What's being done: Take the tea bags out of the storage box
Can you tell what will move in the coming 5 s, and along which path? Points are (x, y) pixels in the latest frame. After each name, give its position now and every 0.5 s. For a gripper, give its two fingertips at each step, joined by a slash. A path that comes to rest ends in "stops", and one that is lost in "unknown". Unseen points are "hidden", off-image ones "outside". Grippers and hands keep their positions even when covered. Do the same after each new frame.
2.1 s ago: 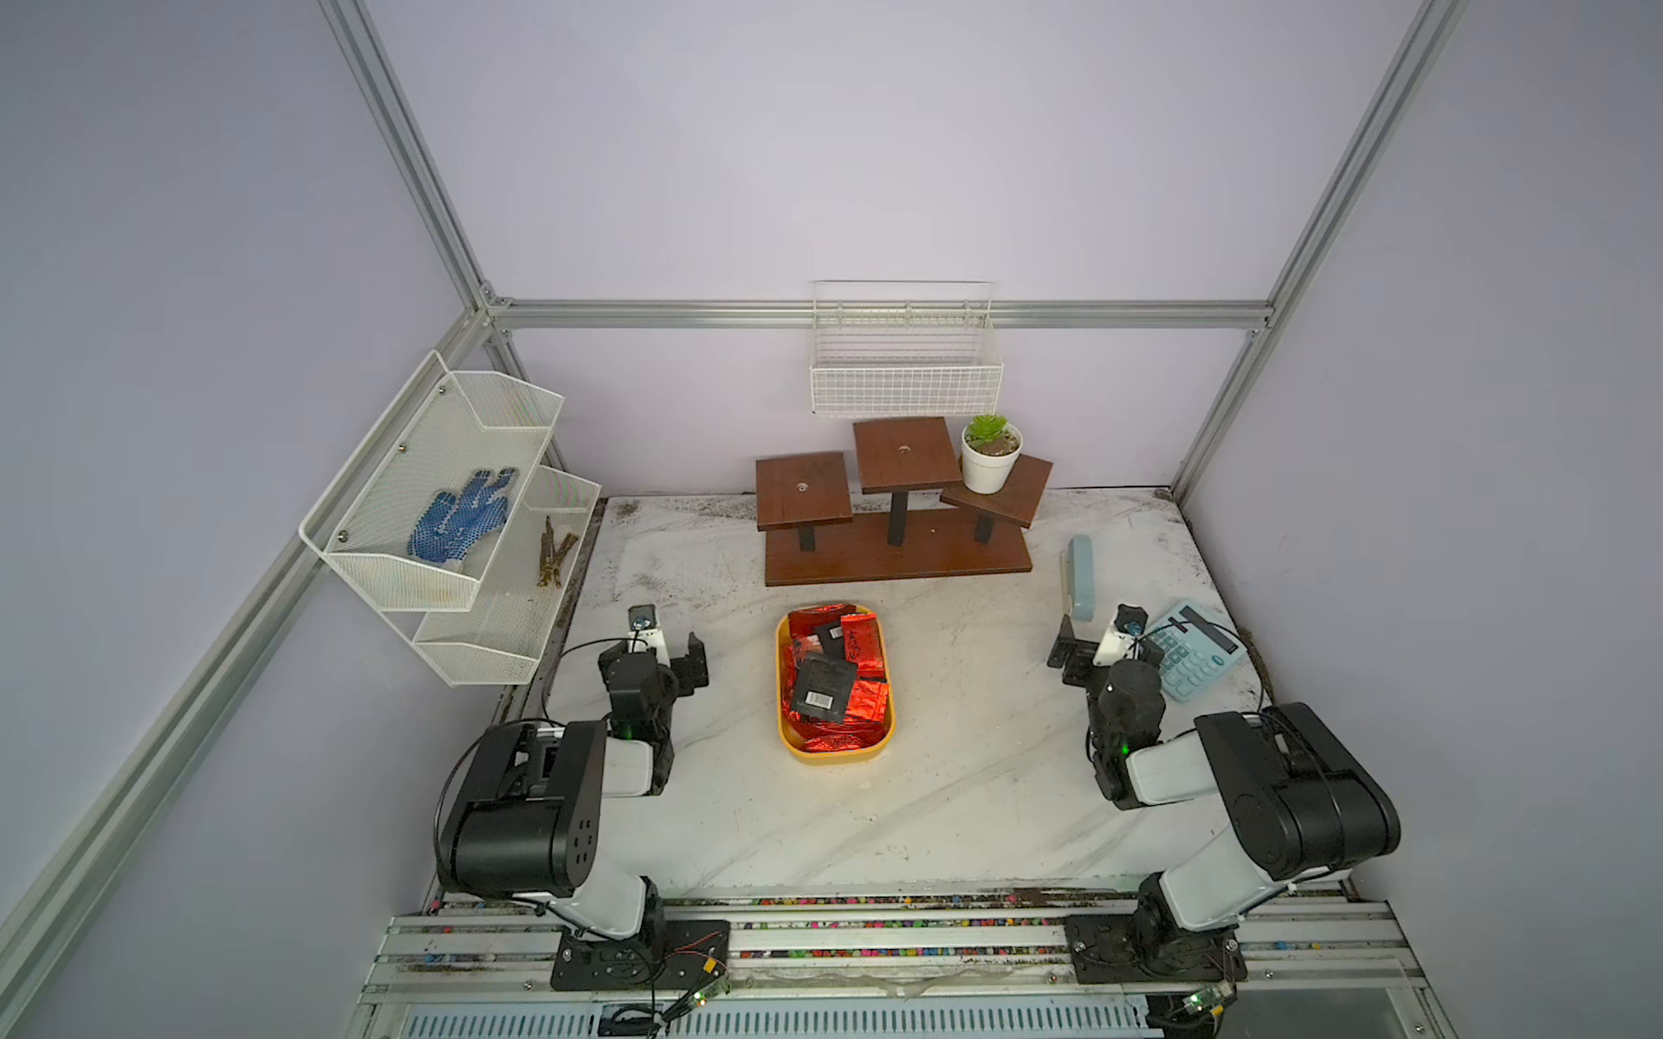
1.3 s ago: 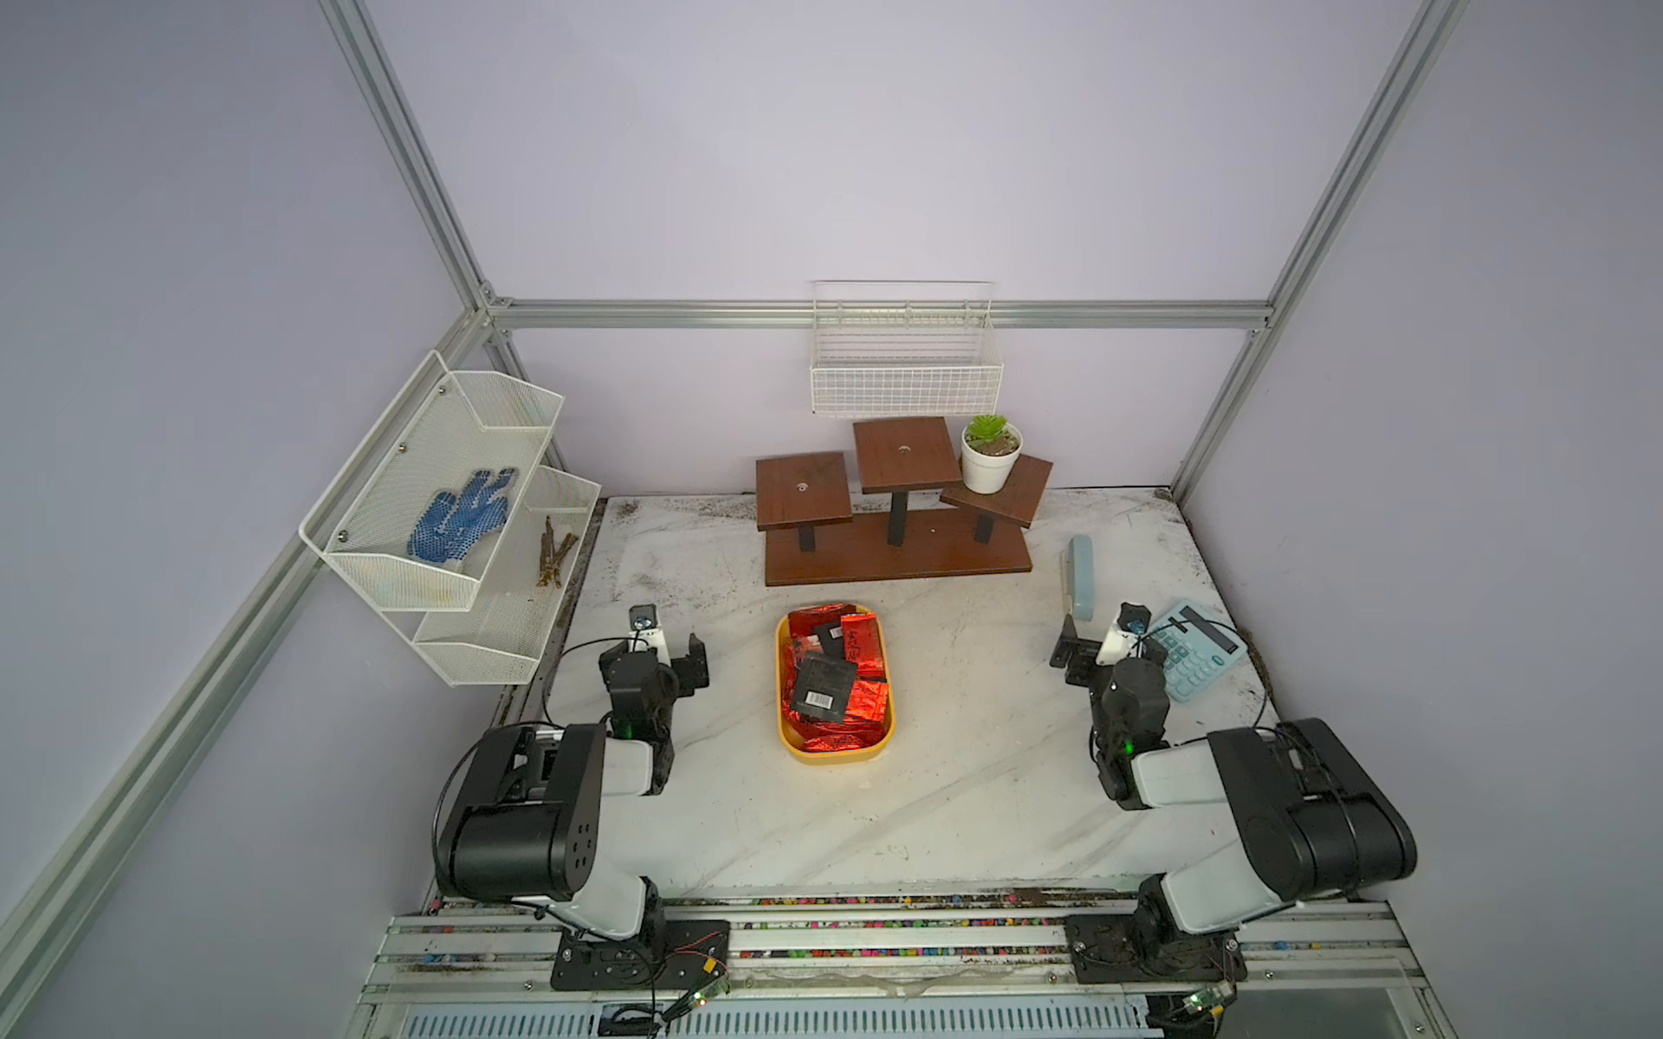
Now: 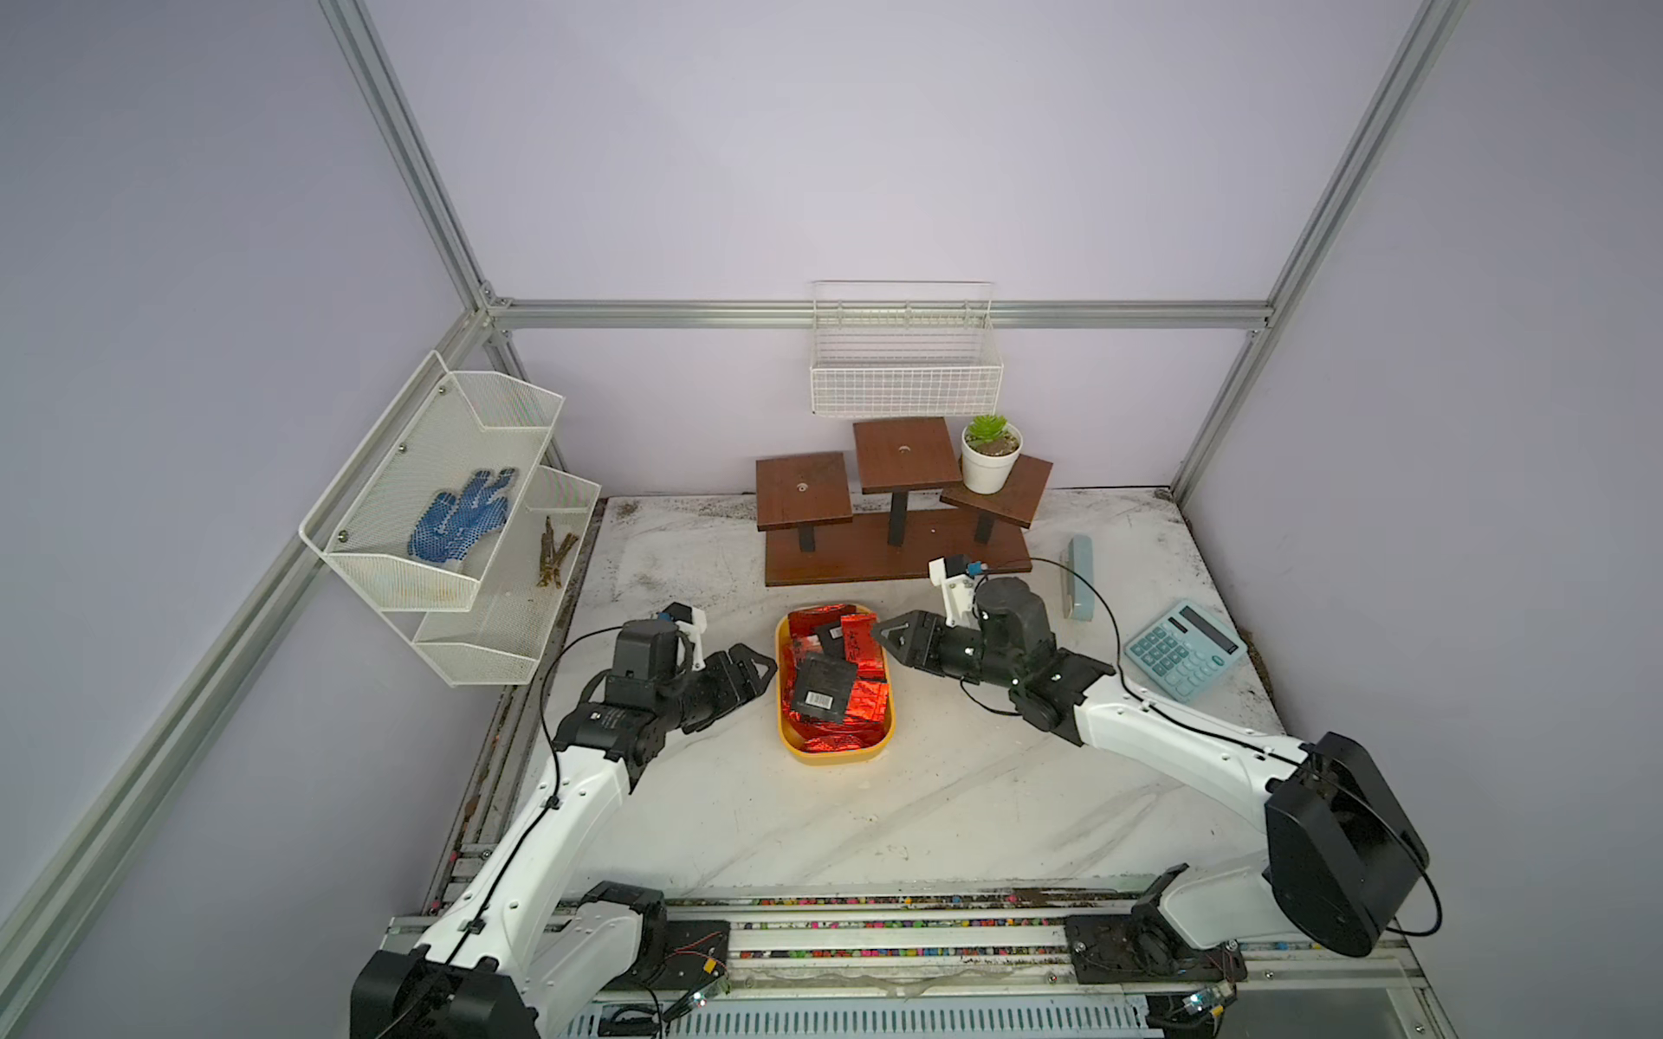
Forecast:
black tea bag with white label: (824, 688) (824, 688) (822, 688) (818, 690) (813, 691) (807, 691) (811, 674) (856, 641) (928, 600) (918, 615) (921, 616)
left gripper: (754, 649)/(777, 668) (761, 651)/(786, 673) (767, 653)/(791, 675) (772, 660)/(793, 680) (776, 666)/(793, 685) (779, 671)/(793, 689) (776, 666)/(793, 684) (776, 664)/(796, 682) (780, 668)/(800, 686) (780, 668)/(800, 686) (792, 656)/(809, 677)
right gripper: (876, 634)/(899, 618) (850, 678)/(866, 655) (840, 696)/(854, 672) (838, 696)/(850, 674) (832, 695)/(841, 678) (827, 690)/(831, 682) (830, 673)/(832, 668) (874, 641)/(877, 636) (946, 603)/(948, 597) (934, 616)/(937, 609) (951, 607)/(959, 593)

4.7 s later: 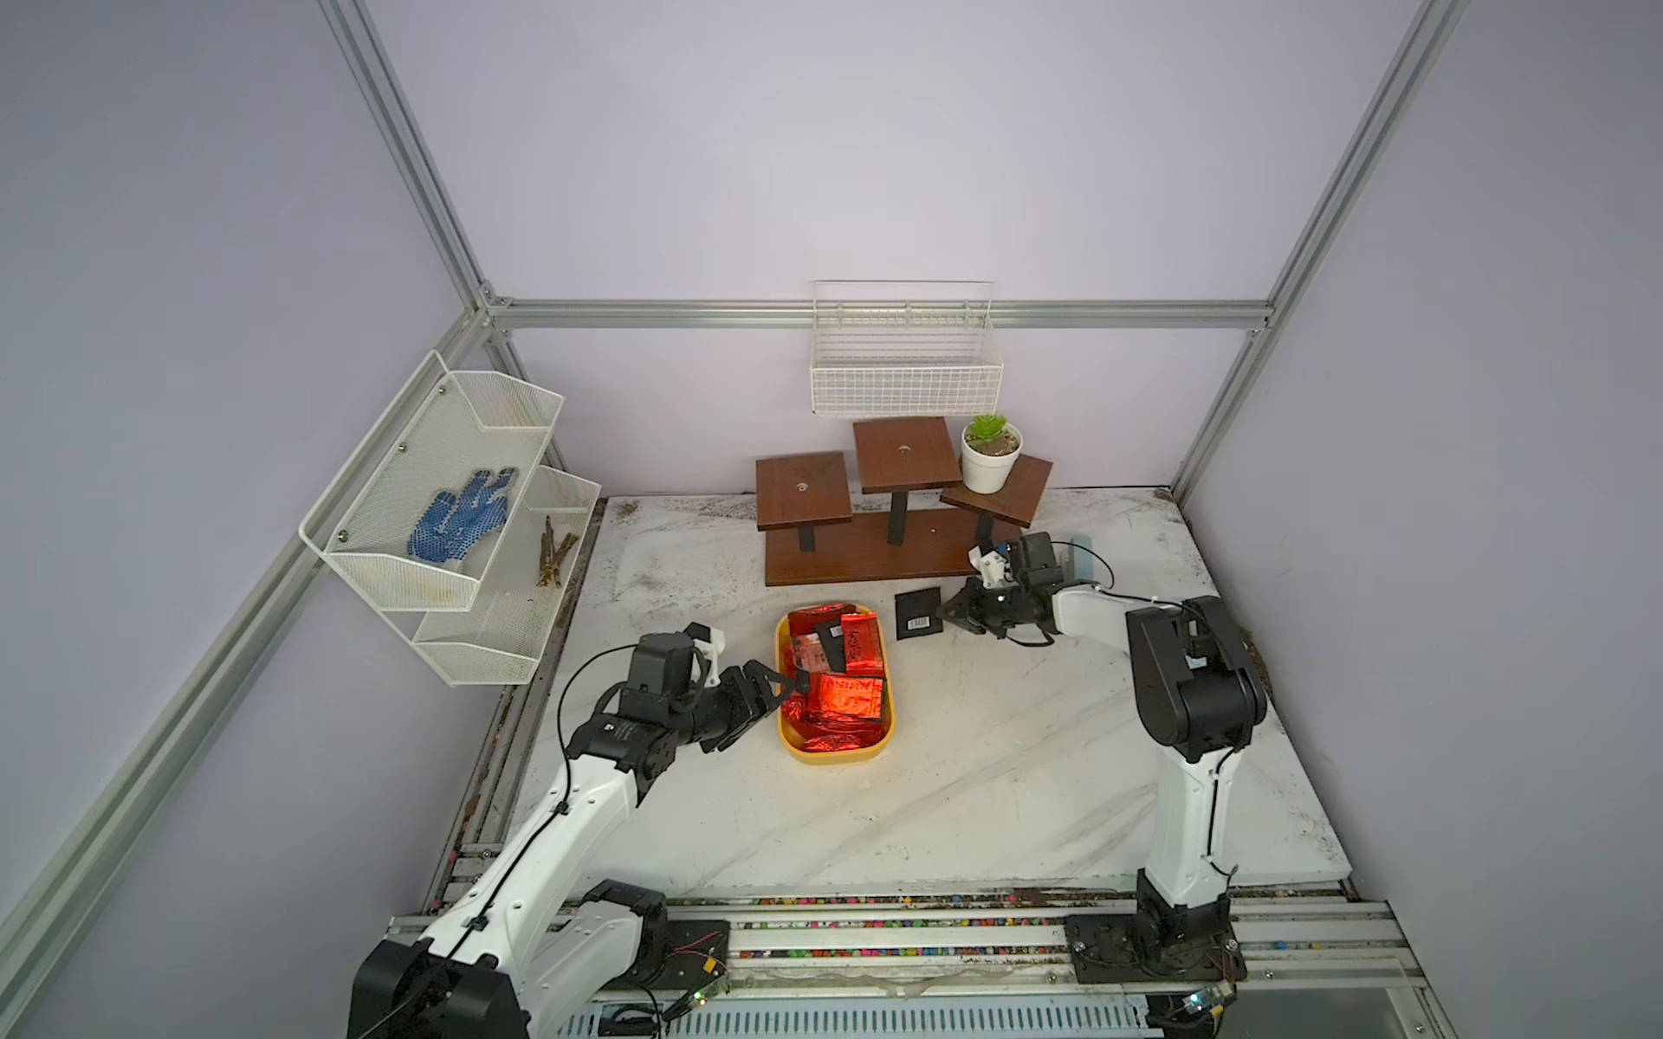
red foil tea bag: (860, 642) (860, 642) (860, 642) (860, 642) (860, 642) (863, 644) (902, 597) (967, 595) (982, 610) stops
left gripper: (780, 668)/(800, 686) (803, 647)/(816, 670) (839, 634)/(834, 662) (855, 631)/(837, 657) (855, 639)/(837, 662) (850, 647)/(842, 657) (891, 588)/(887, 599) (959, 582)/(954, 592) (977, 597)/(972, 605) (985, 592)/(974, 616) (944, 583)/(932, 607)
right gripper: (935, 616)/(938, 608) (964, 600)/(977, 579) (980, 600)/(993, 582) (951, 660)/(967, 642) (951, 662)/(967, 644) (951, 662)/(967, 644) (990, 632)/(1008, 616) (1024, 613)/(1047, 603) (1021, 629)/(1045, 618) (1021, 631)/(1045, 621) (987, 640)/(1008, 627)

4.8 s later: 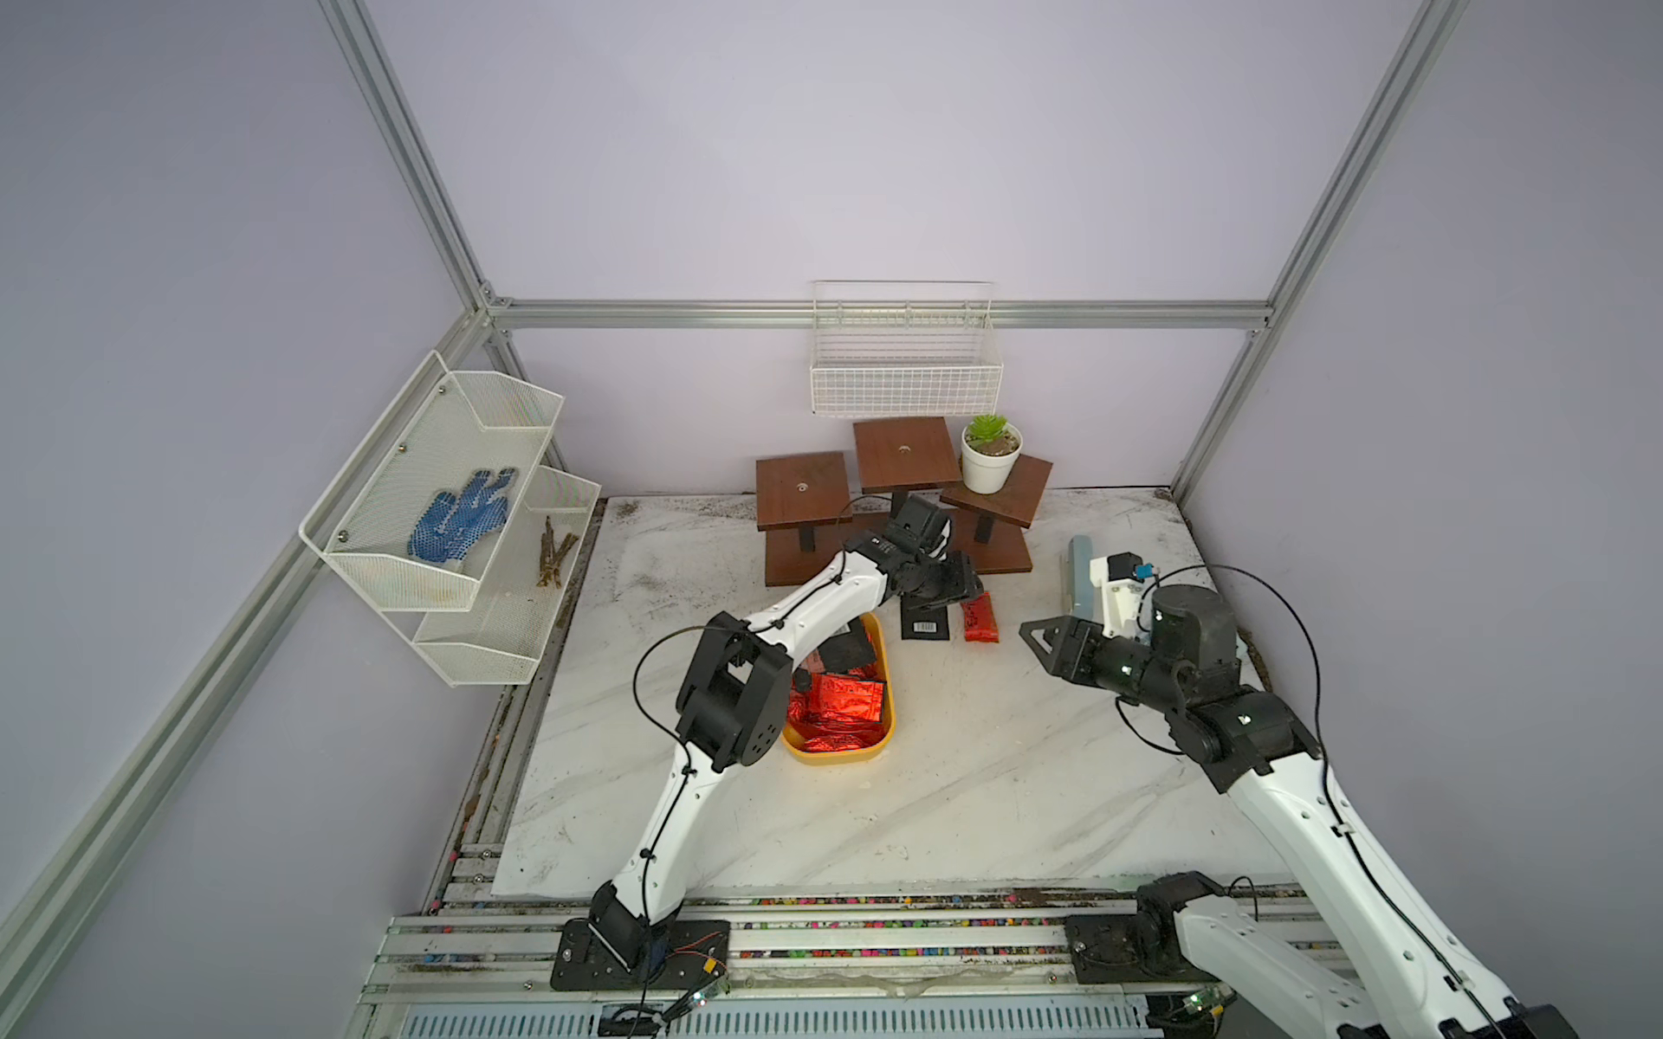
red and black tea bag: (819, 655) (819, 655) (819, 655) (819, 655) (822, 657) (826, 660) (832, 665) (846, 678) stops
left gripper: (980, 577)/(967, 600) (891, 592)/(880, 617) (798, 645)/(807, 669) (767, 684)/(780, 703) stops
right gripper: (1019, 631)/(1042, 621) (938, 653)/(958, 636) (866, 674)/(862, 651) (850, 692)/(834, 667) (852, 694)/(835, 670) (855, 691)/(840, 670) (857, 685)/(844, 667) (856, 669)/(844, 649) (853, 670)/(841, 649) (849, 685)/(835, 662) (843, 689)/(830, 669)

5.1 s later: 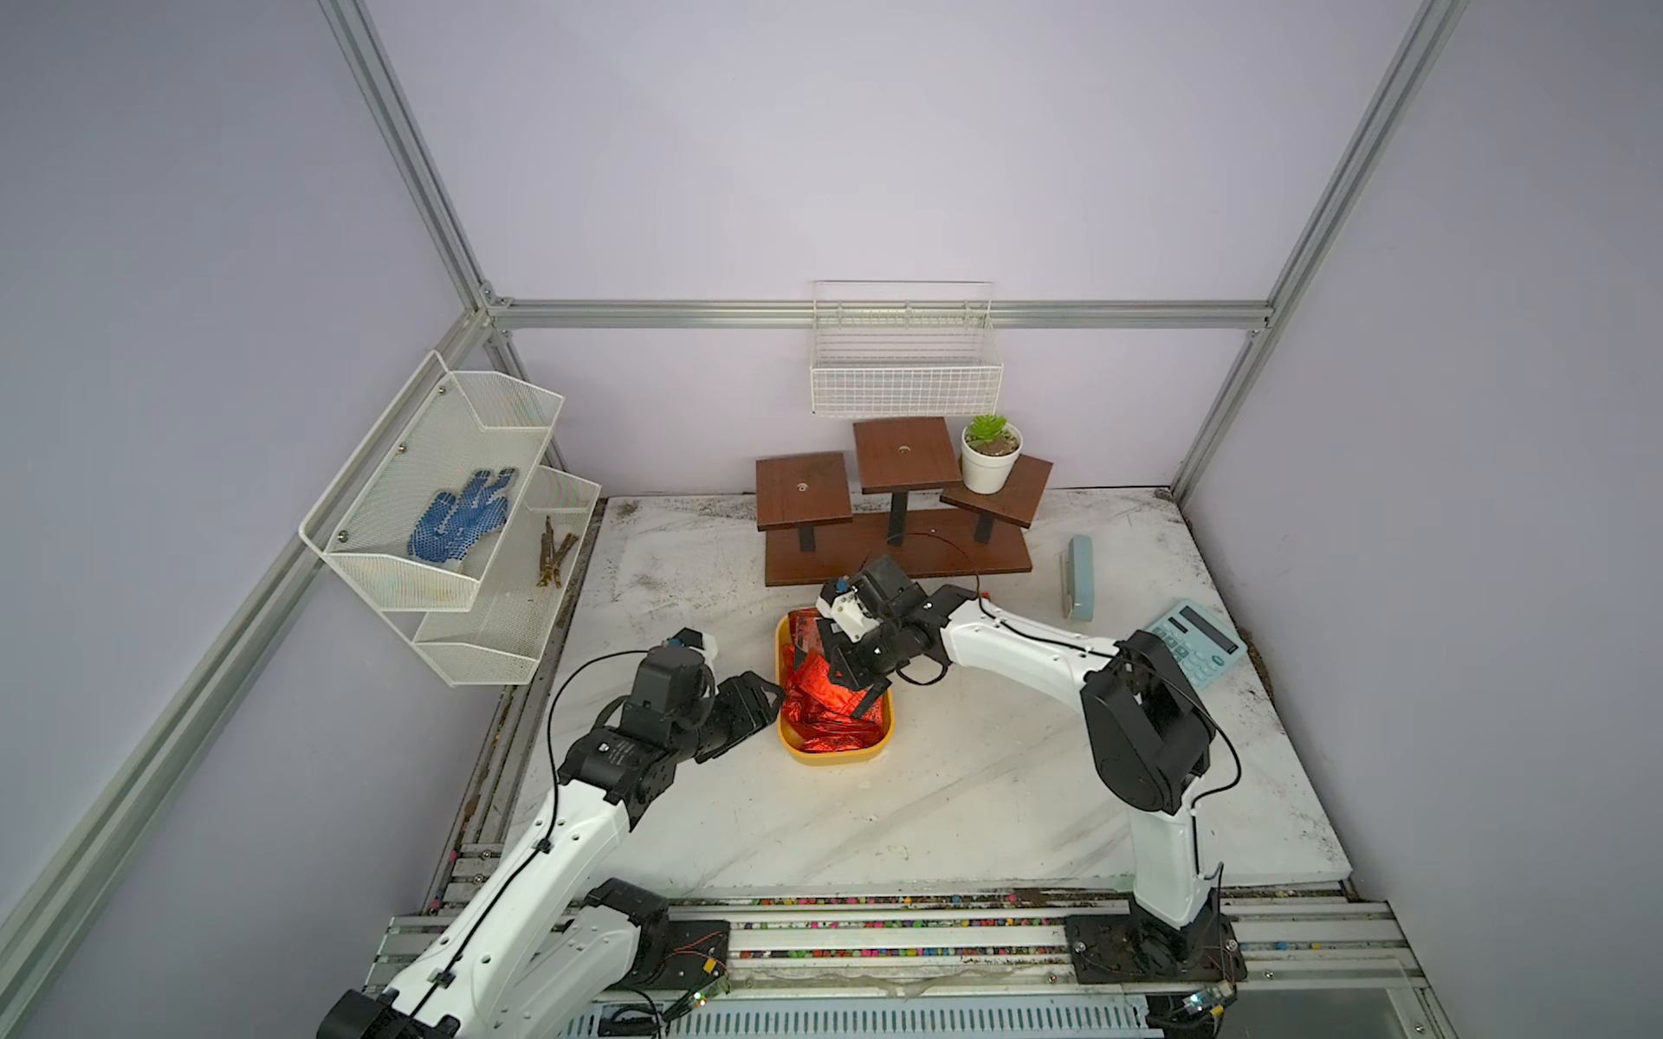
red foil tea bag: (831, 686) (829, 688) (930, 651) (1032, 613) (1016, 597) (1016, 605) (1016, 608) hidden hidden (1016, 608) (1016, 608)
left gripper: (766, 678)/(785, 696) (764, 678)/(782, 696) (793, 671)/(808, 692) (821, 665)/(834, 688) (826, 662)/(839, 686) (826, 662)/(839, 686) (809, 661)/(820, 684) (786, 667)/(800, 690) (766, 678)/(785, 699) stops
right gripper: (842, 688)/(829, 670) (839, 694)/(834, 686) (938, 655)/(935, 647) (1037, 616)/(1037, 608) (1021, 595)/(1024, 587) (1027, 601)/(1032, 579) (989, 606)/(996, 580) (926, 633)/(926, 609) (865, 669)/(855, 649) (865, 674)/(857, 660) (860, 680)/(849, 663)

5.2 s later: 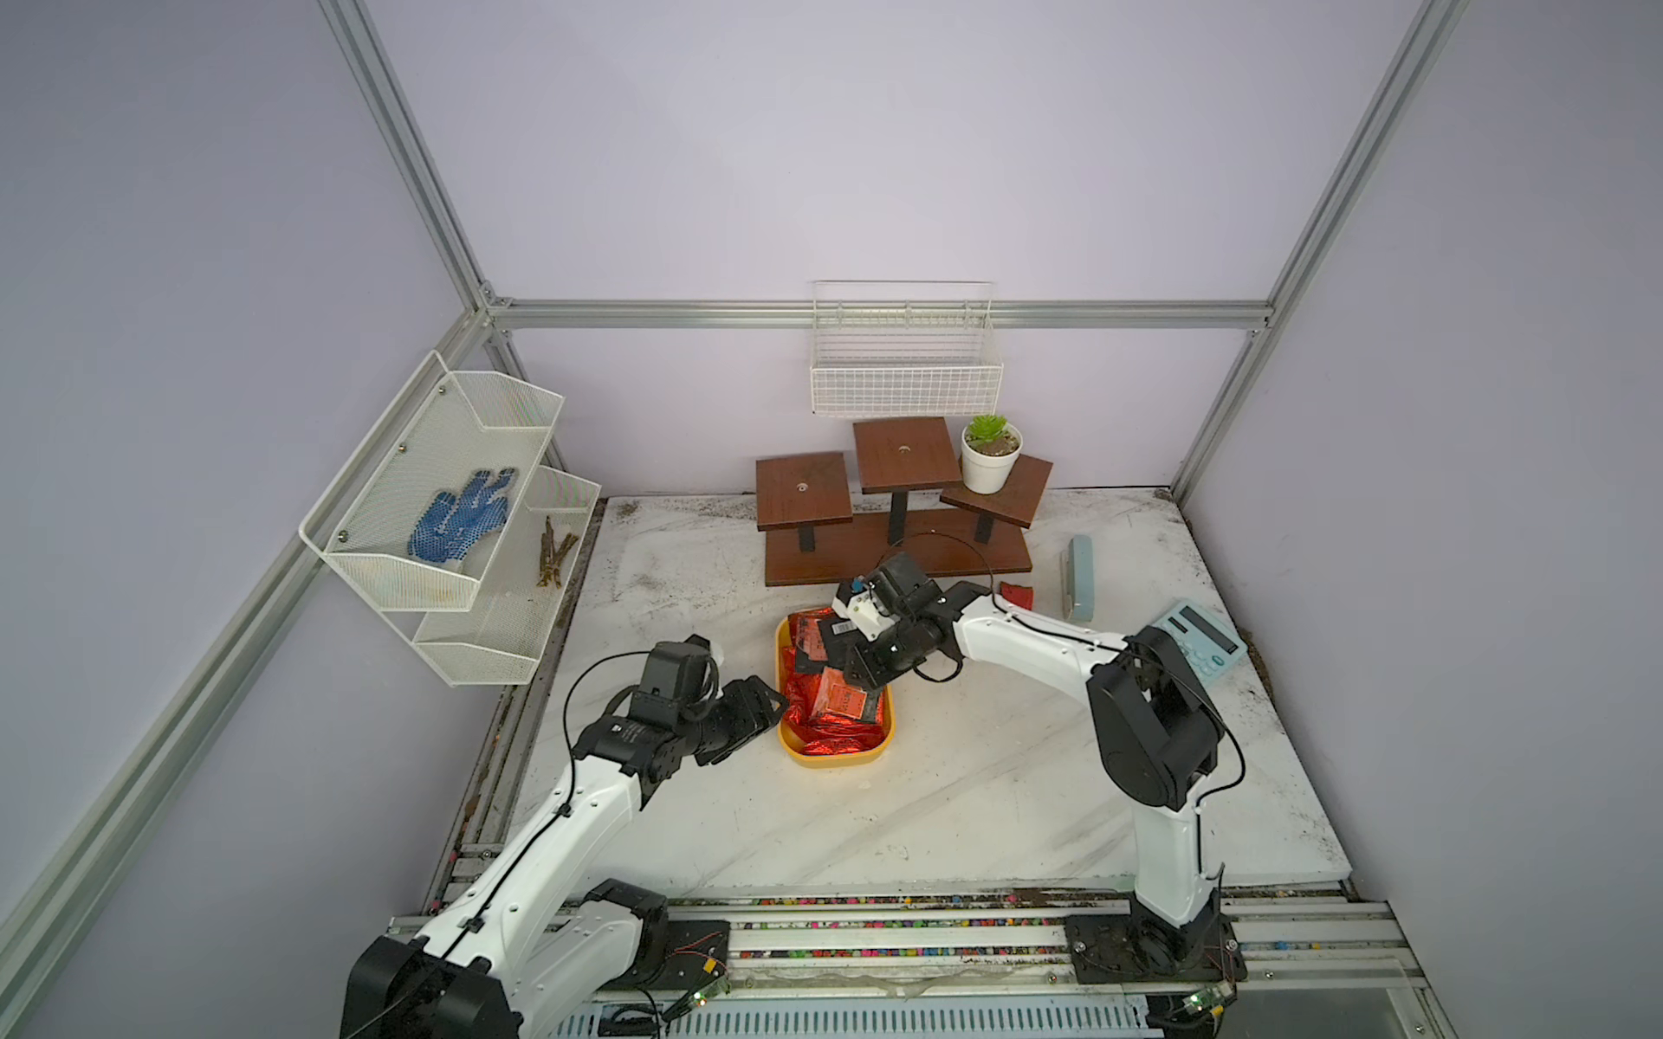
red and black tea bag: (847, 696) (844, 702) (843, 700) (839, 683) (835, 671) (829, 678) (826, 694) (826, 696) (823, 696) (861, 667) (934, 658)
left gripper: (769, 683)/(787, 704) (770, 683)/(788, 704) (772, 685)/(790, 705) (772, 689)/(790, 709) (772, 691)/(790, 712) (772, 691)/(790, 712) (772, 691)/(790, 712) (772, 691)/(790, 712) (772, 691)/(790, 712) (790, 678)/(804, 700) (822, 655)/(828, 679)
right gripper: (857, 683)/(844, 665) (860, 696)/(848, 680) (861, 695)/(851, 682) (857, 673)/(849, 660) (853, 655)/(845, 641) (849, 651)/(841, 632) (846, 665)/(838, 642) (841, 683)/(834, 663) (836, 675)/(831, 664) (871, 645)/(870, 637) (950, 639)/(950, 631)

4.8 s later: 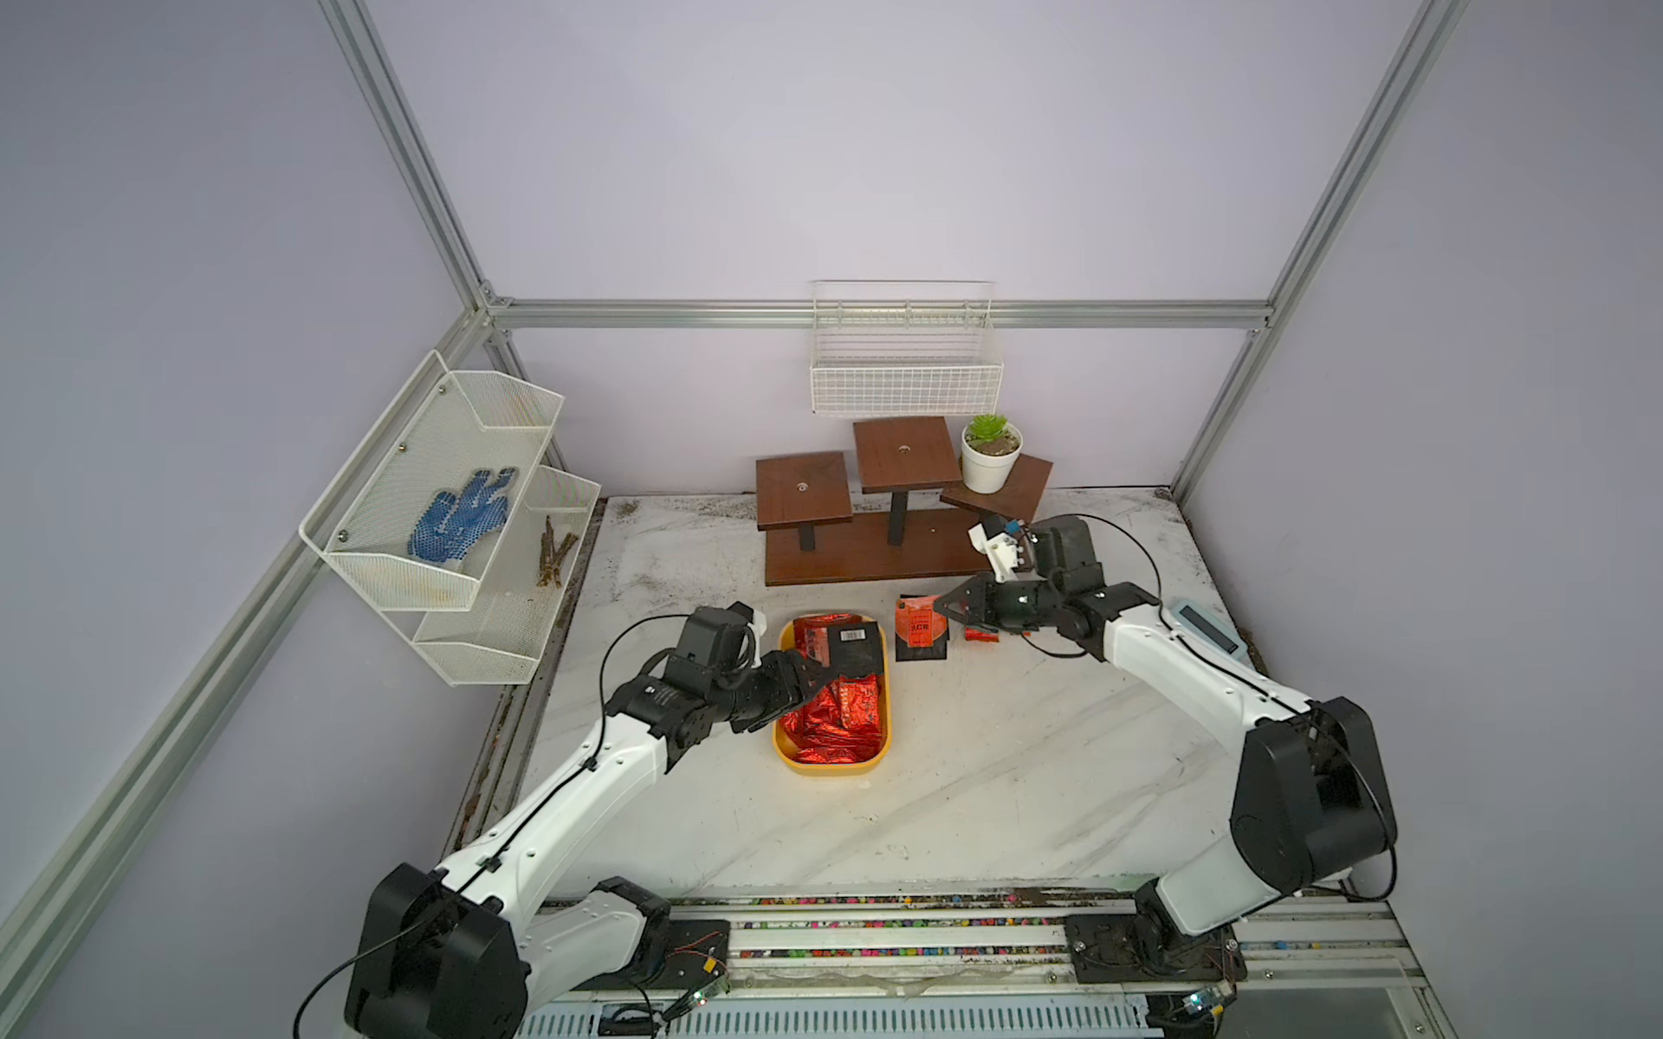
red and black tea bag: (920, 631) (949, 687) stops
black tea bag with white label: (855, 649) (855, 649) (855, 649) (855, 649) (856, 649) (858, 650) (861, 652) (861, 652) (850, 651) (860, 652) (966, 664)
left gripper: (819, 660)/(826, 683) (828, 648)/(829, 674) (837, 643)/(831, 669) (840, 636)/(829, 662) (844, 636)/(830, 662) (847, 637)/(831, 663) (846, 640)/(833, 663) (840, 641)/(835, 654) (834, 624)/(831, 634) (864, 610)/(859, 620) (961, 636)/(955, 644)
right gripper: (935, 610)/(935, 603) (965, 669)/(965, 661) (968, 672)/(970, 662) (974, 656)/(984, 638) (970, 650)/(982, 630) (967, 644)/(980, 623) (967, 644)/(980, 623) (967, 644)/(980, 623) (972, 641)/(985, 620) (989, 635)/(1006, 616) (1023, 630)/(1049, 618)

